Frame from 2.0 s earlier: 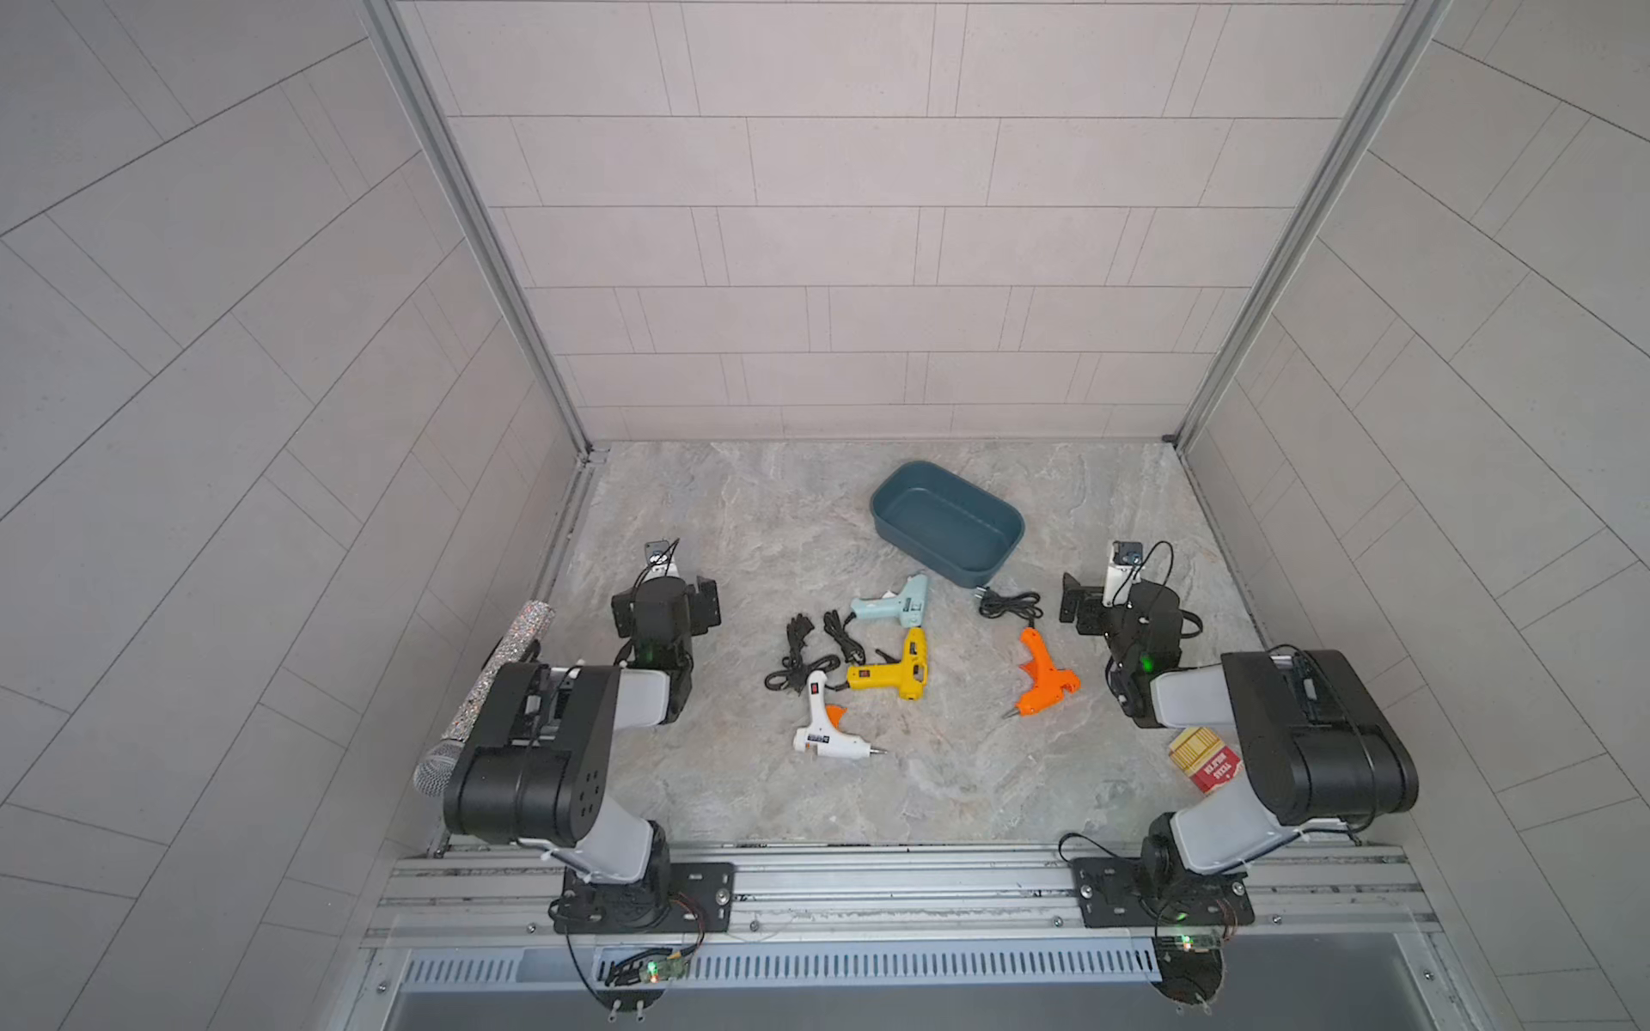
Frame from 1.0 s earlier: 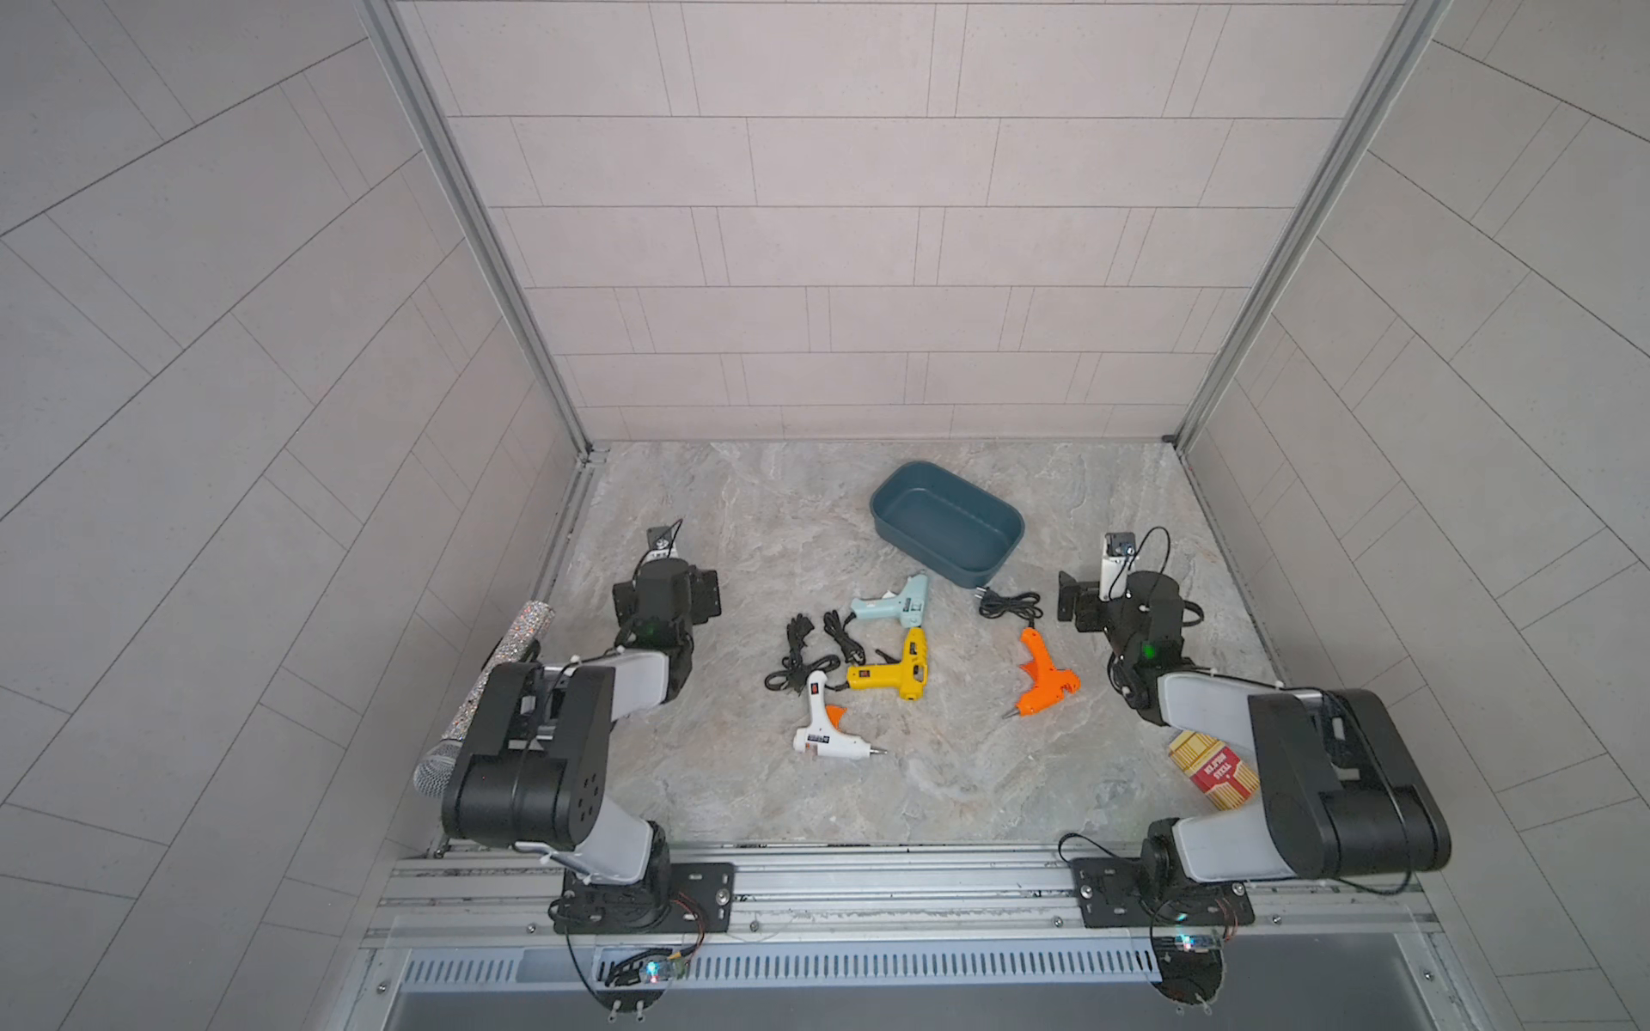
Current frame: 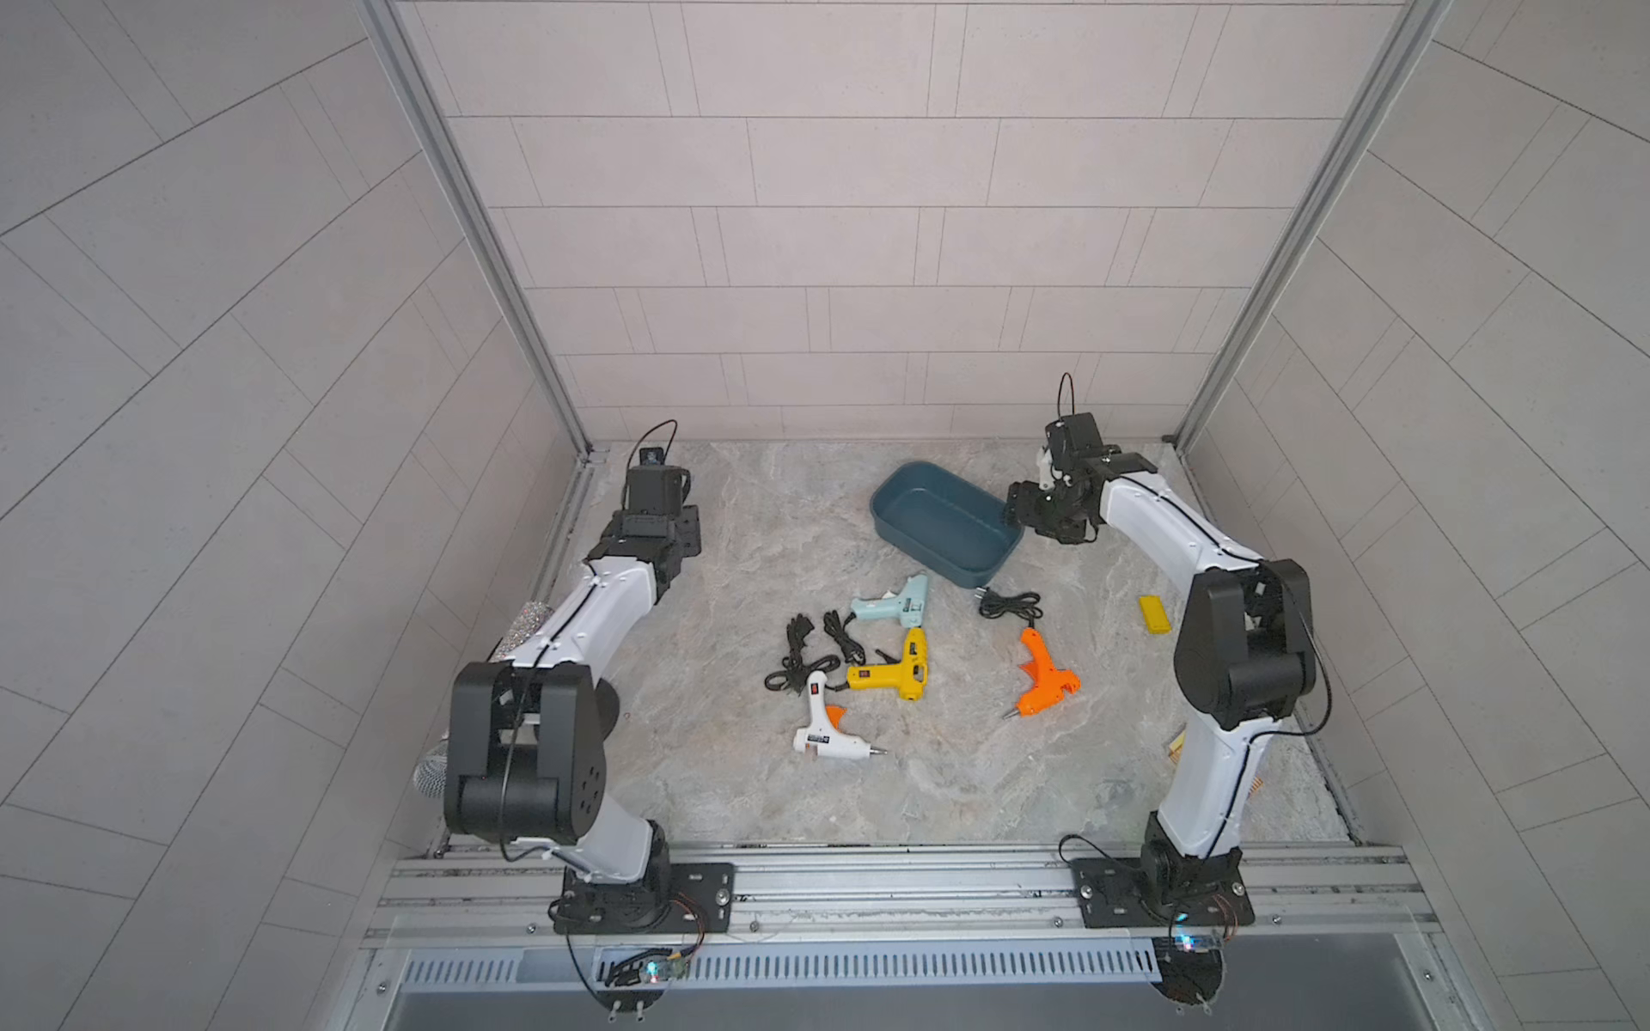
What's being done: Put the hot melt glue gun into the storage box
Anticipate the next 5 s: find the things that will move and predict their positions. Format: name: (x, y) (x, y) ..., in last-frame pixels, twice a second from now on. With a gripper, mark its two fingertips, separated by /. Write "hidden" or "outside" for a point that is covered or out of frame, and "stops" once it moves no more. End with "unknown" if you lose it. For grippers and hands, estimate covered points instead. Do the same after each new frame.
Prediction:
dark teal storage box: (946, 523) (946, 523) (936, 534) (931, 515) (905, 539) (866, 562) stops
left gripper: (614, 523)/(696, 518) (616, 537)/(694, 532) (606, 572)/(686, 567) (614, 637)/(693, 634) (647, 593)/(725, 593) (665, 590)/(740, 590) stops
right gripper: (1013, 495)/(1026, 523) (1006, 518)/(1019, 539) (1000, 526)/(1011, 536) (995, 503)/(1006, 513) (969, 521)/(980, 528) (936, 532)/(949, 540) (977, 523)/(1030, 534) (1016, 634)/(1085, 660) (1008, 668)/(1078, 699) (1003, 678)/(1062, 709) (1023, 660)/(1049, 678)

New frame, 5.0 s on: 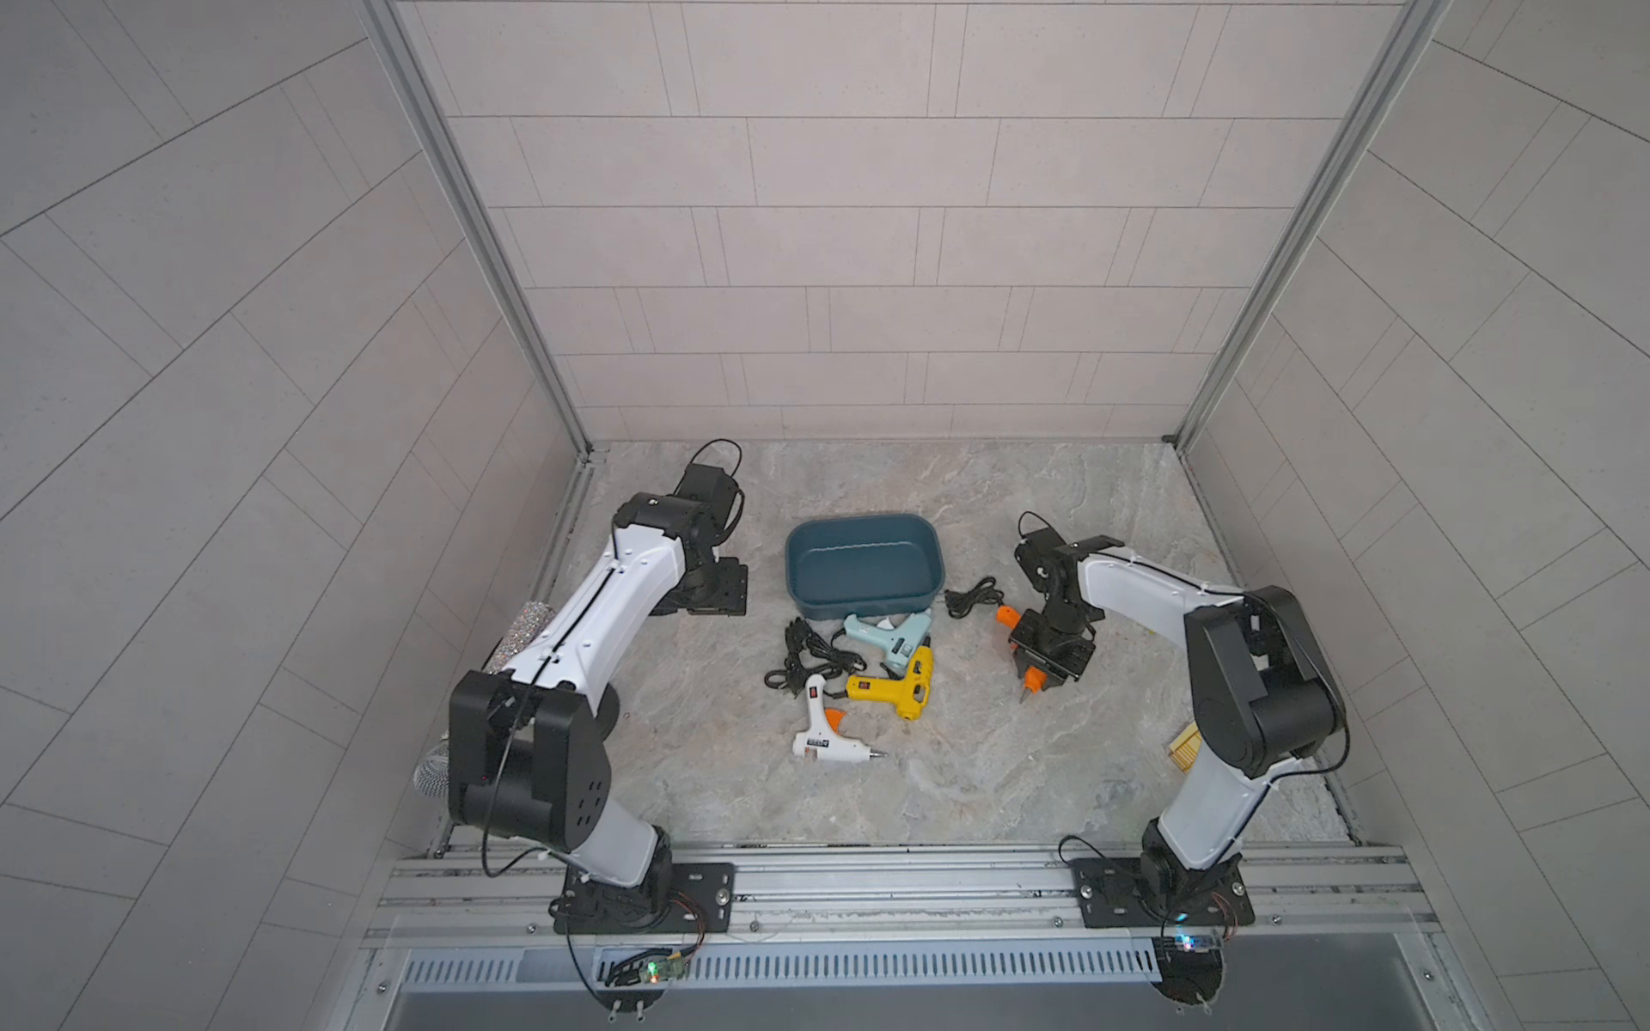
orange glue gun: (1023, 642) (1003, 523) (887, 527) (876, 543) (876, 553) stops
white glue gun: (825, 724) (825, 724) (825, 724) (825, 724) (825, 724) (825, 724) (825, 724) (825, 724) (825, 724) (815, 729) (805, 684)
left gripper: (663, 603)/(742, 603) (662, 600)/(741, 600) (657, 606)/(737, 606) (653, 610)/(735, 608) (652, 613)/(735, 610) (652, 613)/(735, 611) (676, 643)/(759, 646) (728, 691)/(805, 700) (768, 698)/(838, 703) (799, 699)/(822, 704) (787, 660)/(810, 665)
right gripper: (1023, 660)/(1049, 678) (1017, 552)/(1037, 567) (916, 545)/(935, 558) (896, 553)/(916, 563) (894, 558)/(915, 569) (891, 561)/(923, 570) (931, 555)/(987, 550) (986, 575)/(1049, 565) (995, 582)/(1061, 572) (1000, 585)/(1067, 575) (950, 556)/(968, 589)

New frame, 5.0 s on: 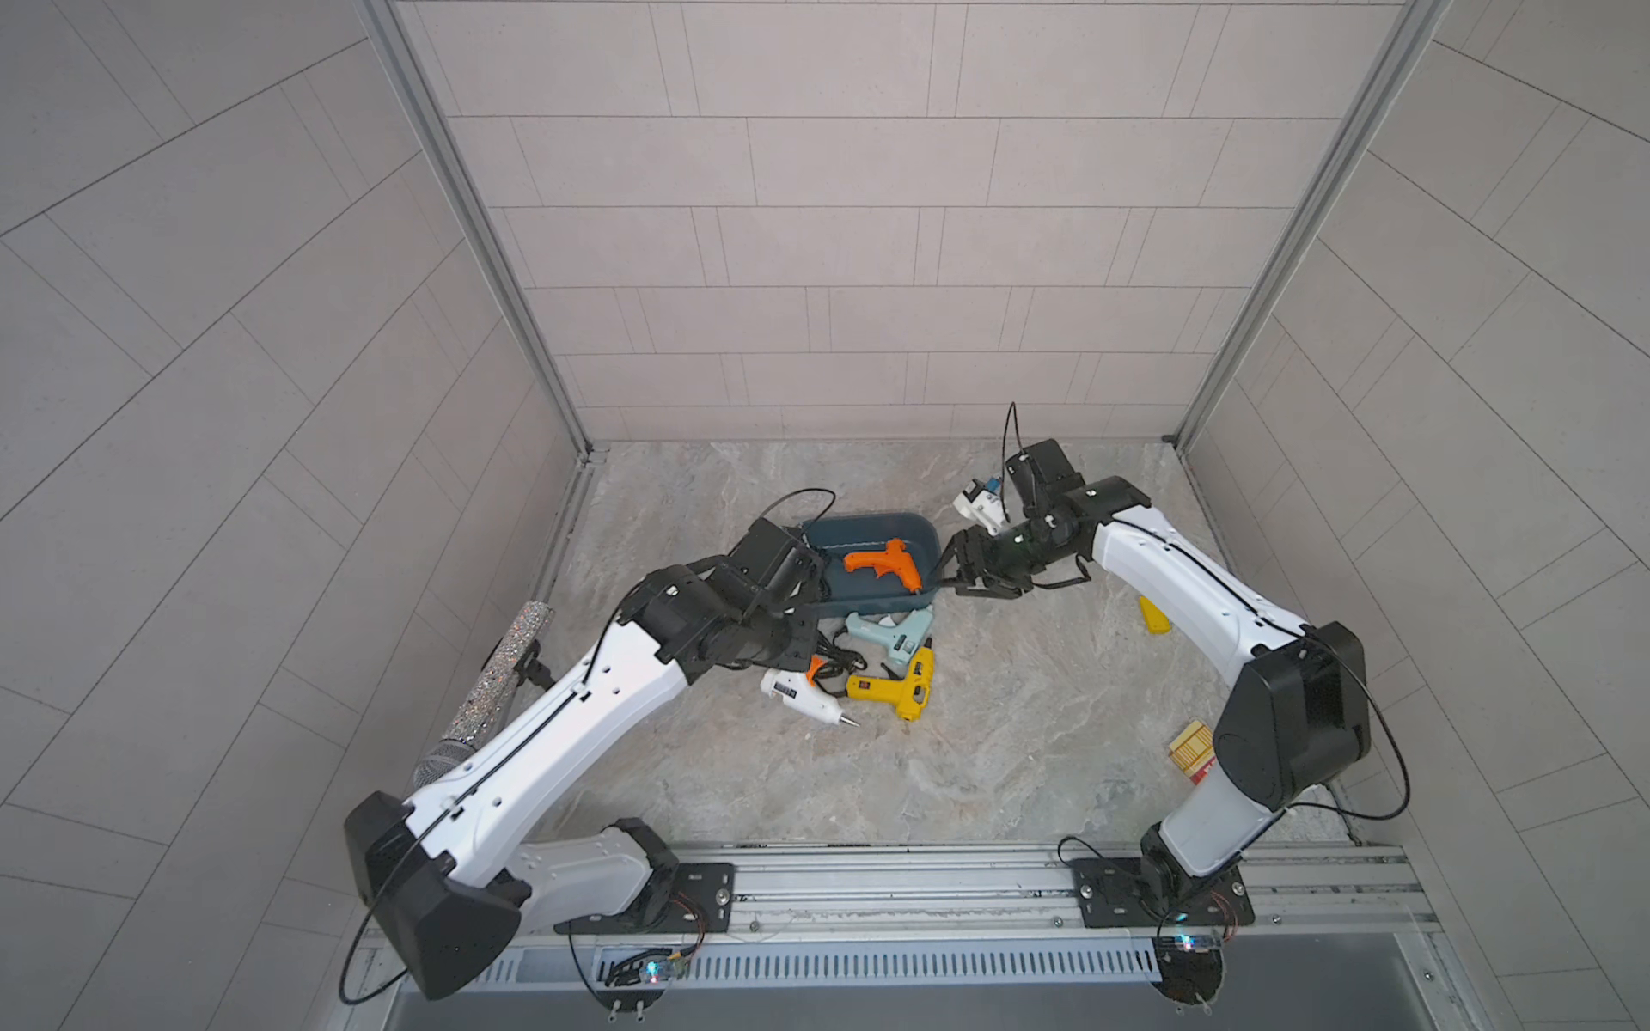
white glue gun: (804, 680) (810, 597) (819, 562) (822, 554) (827, 542) (849, 531) (872, 550) stops
left gripper: (786, 657)/(809, 662) (790, 586)/(808, 591) (800, 554)/(815, 561) (802, 546)/(817, 552) (806, 531)/(818, 559) (800, 519)/(803, 567) (751, 526)/(754, 577) (745, 544)/(750, 595) (738, 562)/(746, 614) stops
right gripper: (946, 554)/(962, 590) (871, 558)/(882, 598) (831, 571)/(851, 609) (817, 580)/(842, 607) (824, 574)/(838, 589) (866, 562)/(877, 576) (913, 568)/(926, 583) (904, 563)/(920, 577) (896, 557)/(913, 570) (886, 559)/(904, 570) (882, 555)/(900, 567)

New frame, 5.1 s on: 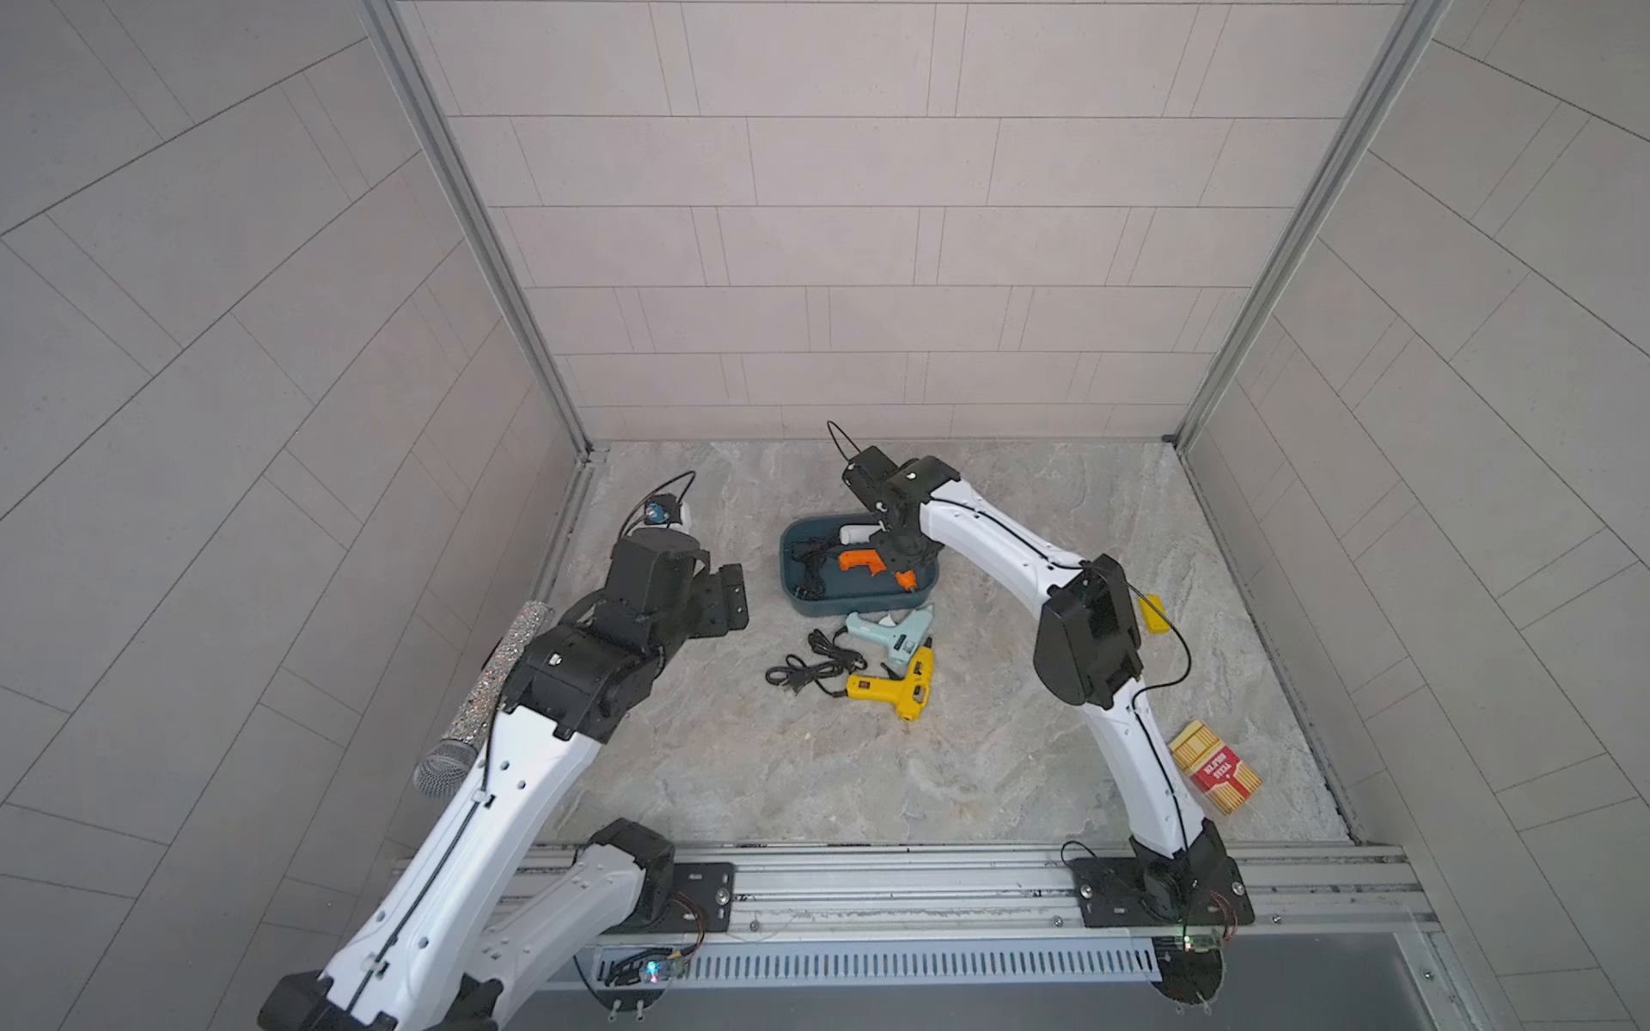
left gripper: (735, 570)/(742, 624) (732, 572)/(740, 627) (732, 575)/(740, 629) (733, 575)/(740, 629) (735, 575)/(742, 629) (740, 581)/(746, 635) (775, 620)/(769, 671) (844, 681)/(824, 728) (880, 699)/(863, 743) (883, 684)/(876, 736) (883, 676)/(881, 730)
right gripper: (882, 554)/(900, 567) (874, 559)/(895, 572) (872, 560)/(897, 571) (873, 546)/(894, 556) (866, 552)/(895, 559) (875, 544)/(923, 542) (949, 567)/(1008, 553) (989, 645)/(1057, 630) (1022, 638)/(1092, 625) (1031, 637)/(1103, 624) (1034, 637)/(1106, 624)

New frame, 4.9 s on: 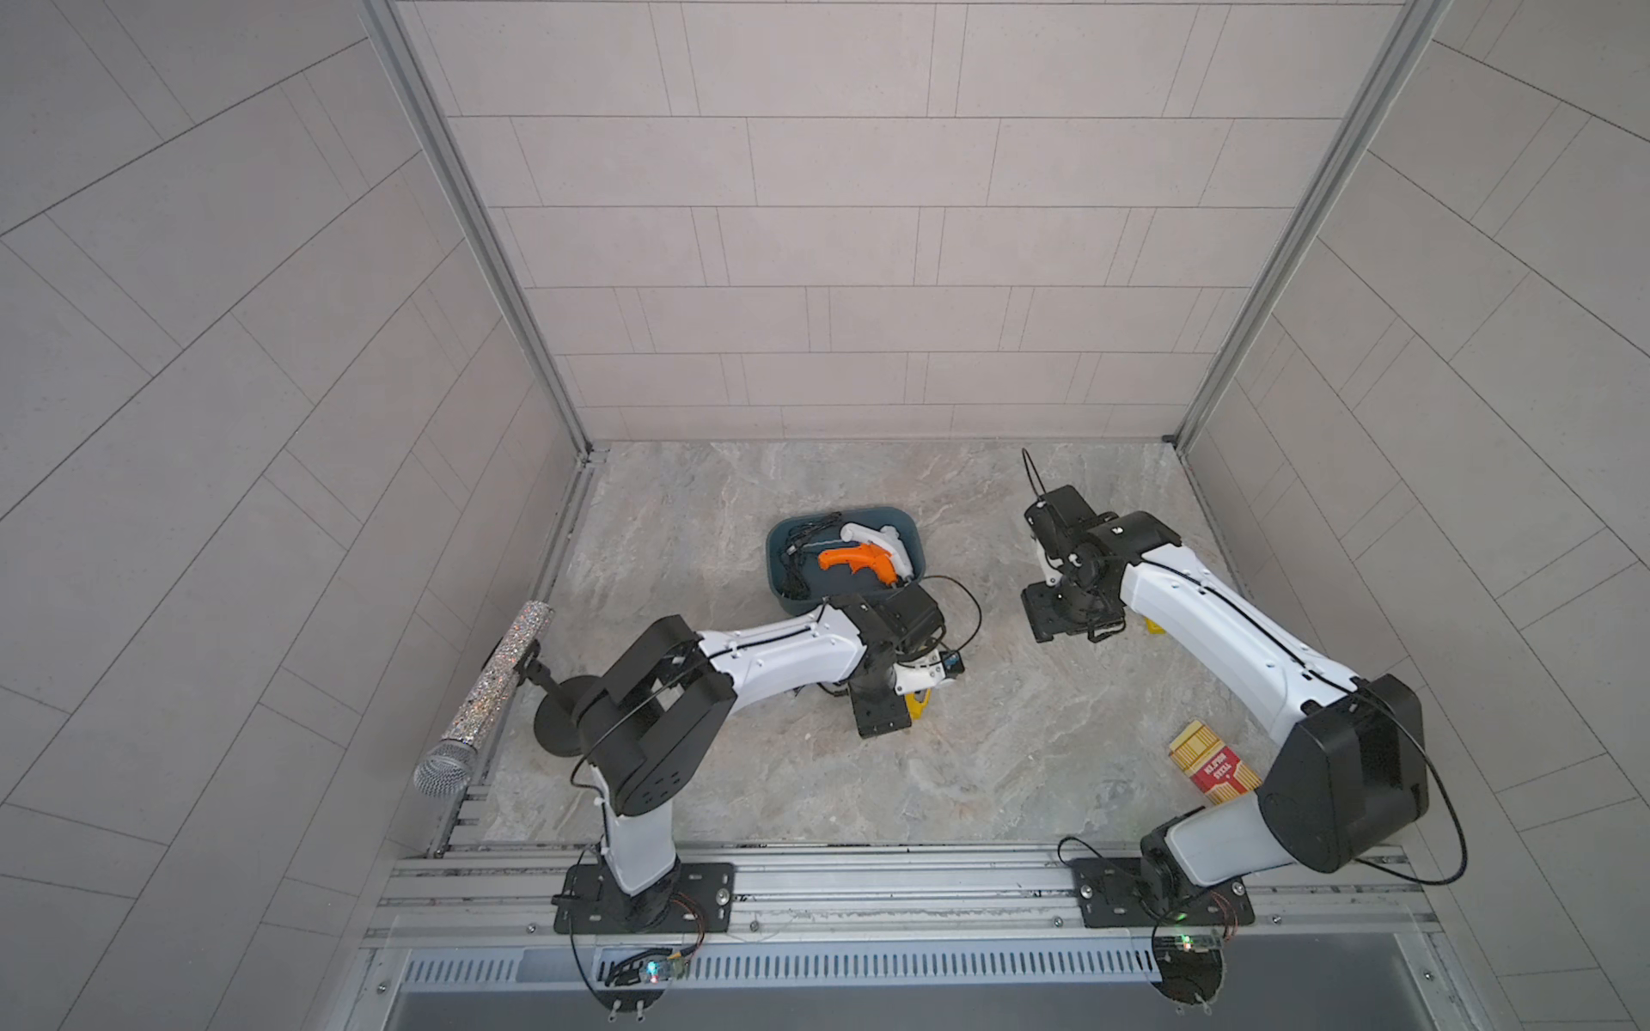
yellow glue gun: (892, 686) (892, 688) (892, 696) (890, 705) (882, 682) (883, 658) (888, 646) (892, 637) (892, 637) (899, 641) (976, 725)
left gripper: (884, 675)/(882, 732) (880, 681)/(878, 725) (876, 690)/(875, 719) (869, 705)/(869, 728) (874, 687)/(861, 704) (890, 658)/(880, 671) (896, 646)/(886, 659) (902, 637)/(892, 650) (905, 637)/(894, 650) (910, 615)/(899, 652) (899, 613)/(874, 642)
right gripper: (1034, 637)/(1106, 624) (1033, 636)/(1105, 623) (1032, 635)/(1102, 622) (1022, 629)/(1075, 621) (963, 610)/(1004, 625) (952, 638)/(1008, 665) (933, 631)/(999, 662) (909, 622)/(971, 653) (893, 614)/(948, 642) (890, 599)/(910, 615) (920, 572)/(936, 584)

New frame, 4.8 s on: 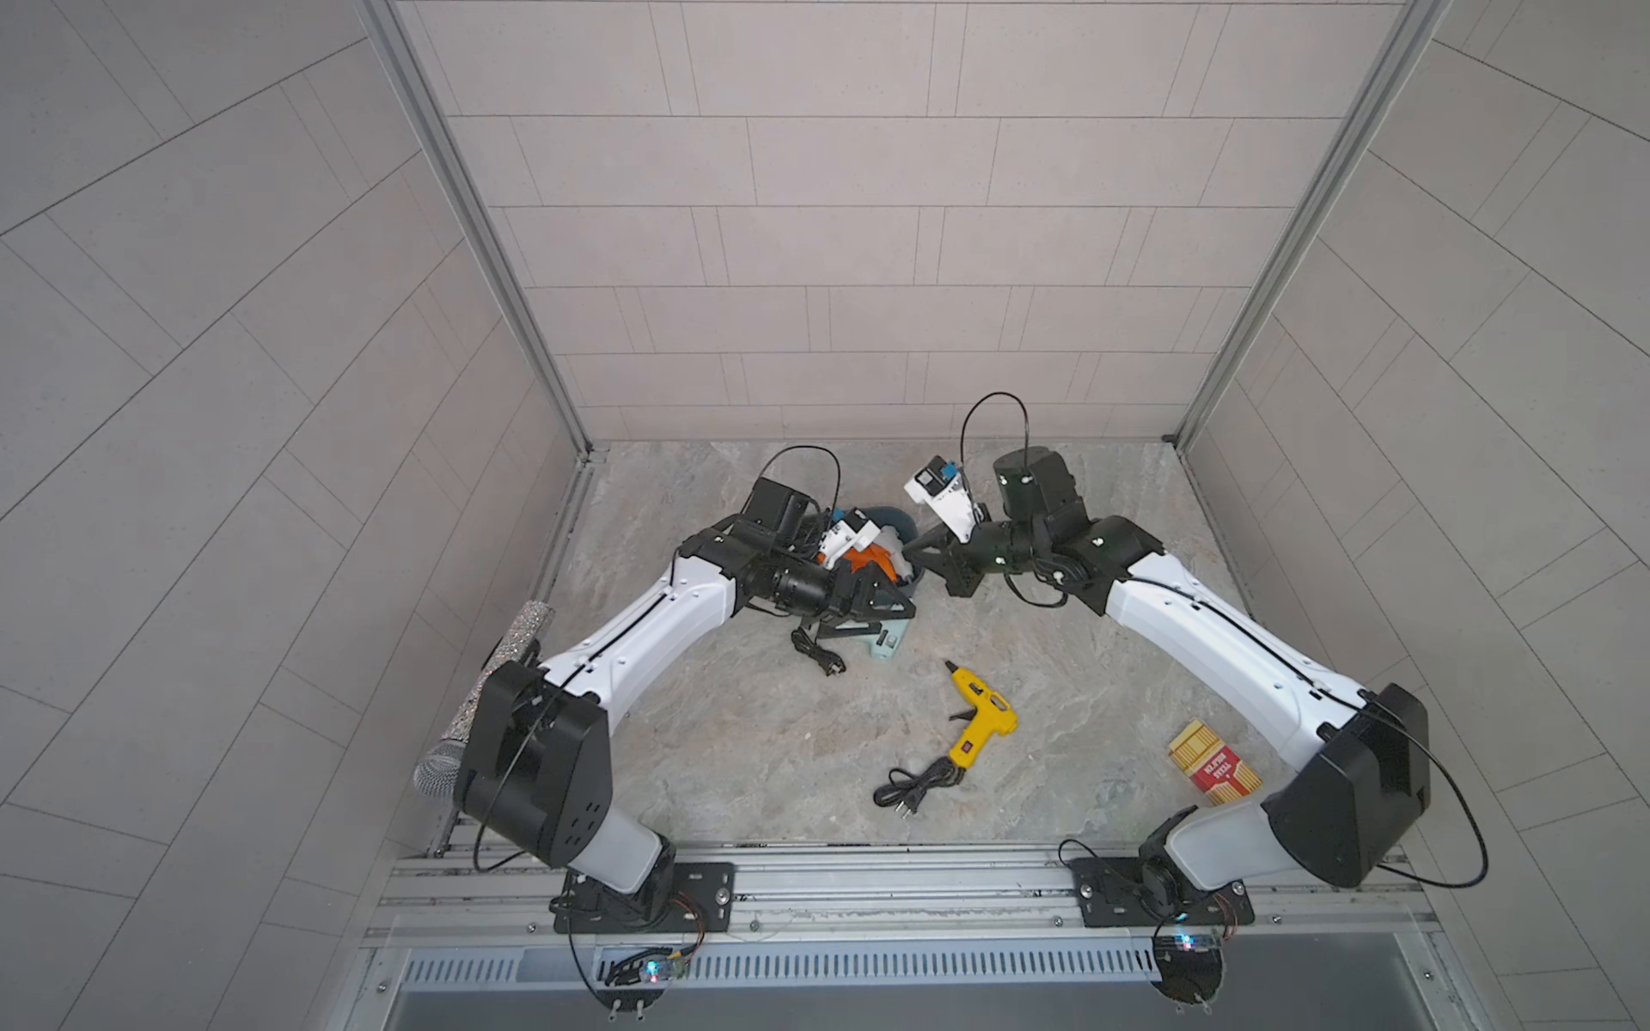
yellow glue gun: (974, 724) (979, 726) (982, 727) (988, 725) (980, 654) (946, 581) (911, 539) (901, 558) (925, 608) (945, 647) (949, 647)
left gripper: (915, 606)/(884, 634) (867, 629)/(855, 657) (834, 646)/(834, 674) (827, 649)/(822, 677) (833, 631)/(828, 659) (857, 551)/(855, 590) (875, 494)/(882, 534) (883, 504)/(898, 536) (898, 532)/(906, 568) (904, 556)/(906, 595) (874, 563)/(872, 604)
right gripper: (905, 549)/(918, 559) (951, 619)/(972, 634) (976, 676)/(1005, 685) (980, 687)/(1001, 686) (984, 622)/(1002, 626) (955, 548)/(973, 559) (921, 503)/(939, 519) (900, 493)/(917, 508) (893, 477)/(907, 491) (892, 481)/(907, 495) (917, 567)/(941, 584)

